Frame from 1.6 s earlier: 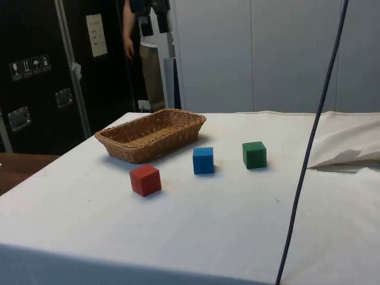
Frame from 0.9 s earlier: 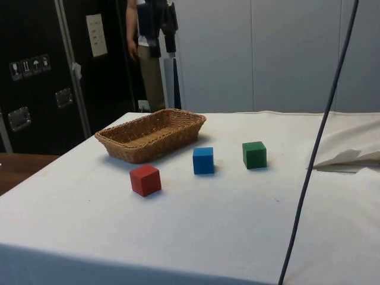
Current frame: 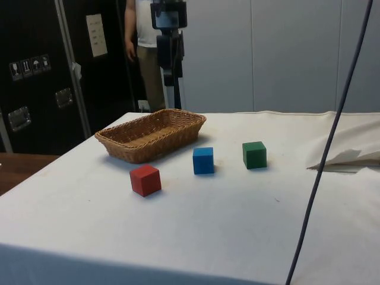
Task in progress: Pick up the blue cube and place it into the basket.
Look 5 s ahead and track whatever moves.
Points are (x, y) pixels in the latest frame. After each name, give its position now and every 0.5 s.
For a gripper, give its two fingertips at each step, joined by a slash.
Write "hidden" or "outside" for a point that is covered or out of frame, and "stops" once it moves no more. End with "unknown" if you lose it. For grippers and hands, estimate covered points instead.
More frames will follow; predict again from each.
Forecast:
blue cube: (203, 160) (203, 160) (203, 160) (203, 160) (203, 160) (203, 160) (203, 160) (203, 160) (203, 159) (201, 153) (199, 147)
robot gripper: (169, 85)/(178, 77) (178, 99)/(185, 89) (187, 112)/(192, 101) (196, 125)/(198, 113) (200, 137)/(201, 123) (202, 148)/(202, 134) (202, 157)/(202, 143) (202, 165)/(202, 152) (202, 171)/(202, 158) (200, 165)/(201, 154) (198, 159)/(199, 149)

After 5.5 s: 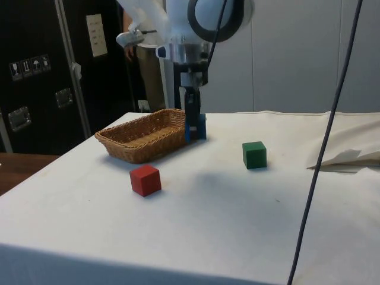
blue cube: (195, 127) (188, 107) (173, 100) (159, 97) (147, 99) (143, 103) (145, 108) (147, 112) (148, 120) (149, 129) (149, 133)
robot gripper: (194, 139)/(196, 130) (185, 118)/(189, 110) (170, 112)/(175, 105) (156, 108)/(162, 102) (143, 109)/(151, 104) (139, 113)/(147, 108) (141, 117)/(149, 112) (142, 121)/(150, 116) (143, 130)/(152, 124) (144, 139)/(153, 132) (142, 142)/(155, 133)

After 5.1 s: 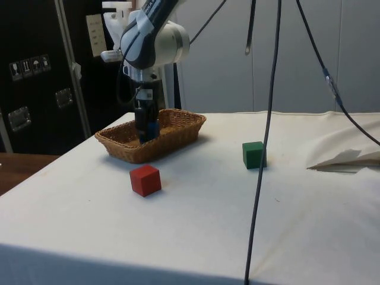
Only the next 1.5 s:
robot gripper: (142, 142)/(155, 132) (139, 137)/(153, 128) (128, 119)/(143, 111) (119, 105)/(135, 99)

